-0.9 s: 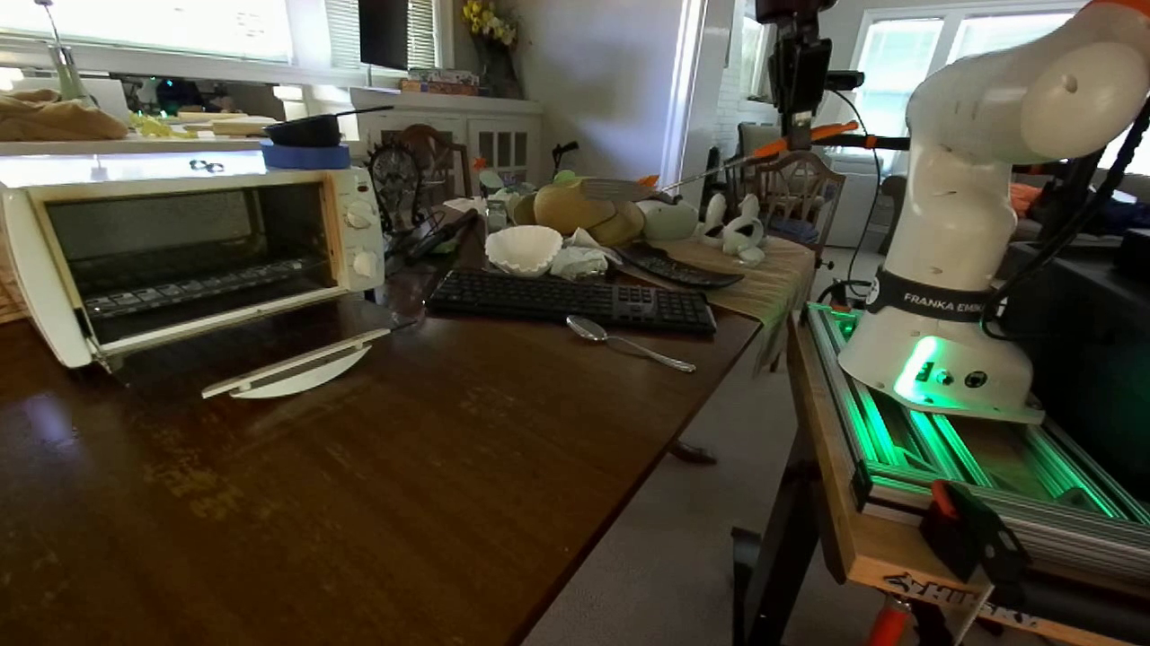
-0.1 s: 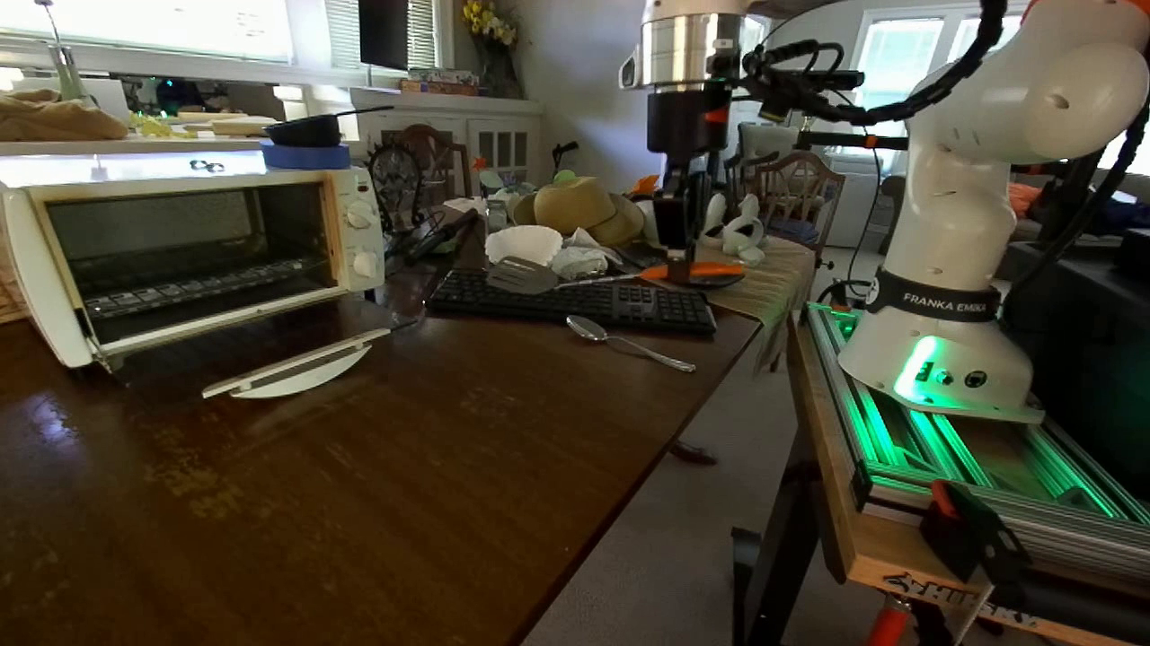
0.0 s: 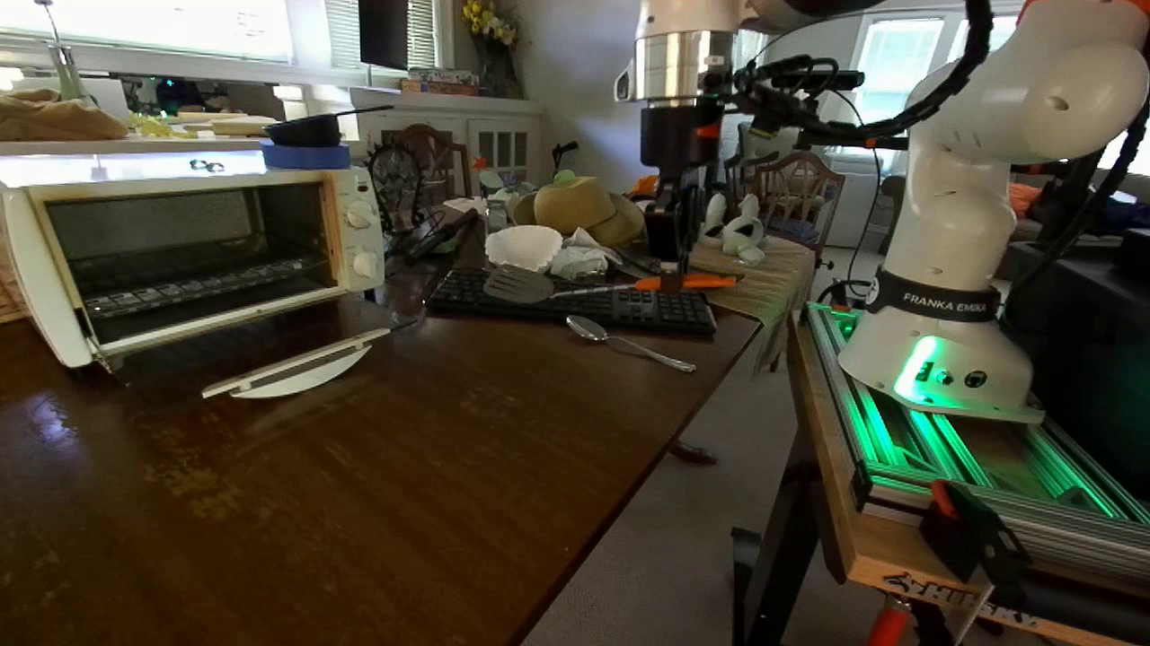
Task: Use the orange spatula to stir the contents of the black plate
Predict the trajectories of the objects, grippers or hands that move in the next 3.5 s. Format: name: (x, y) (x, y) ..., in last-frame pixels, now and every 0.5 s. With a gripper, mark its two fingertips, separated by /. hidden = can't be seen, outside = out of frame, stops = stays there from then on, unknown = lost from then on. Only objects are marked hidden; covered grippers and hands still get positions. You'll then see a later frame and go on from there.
slotted spatula with orange handle: (607, 285) (587, 338) (576, 346) (570, 347) (566, 350) (573, 357) stops
gripper: (676, 286)/(671, 292) (649, 350)/(642, 357) (635, 360)/(627, 367) (623, 359)/(615, 366) (623, 366)/(615, 374) (629, 352)/(600, 376) (687, 300)/(648, 328) (726, 208)/(687, 224)

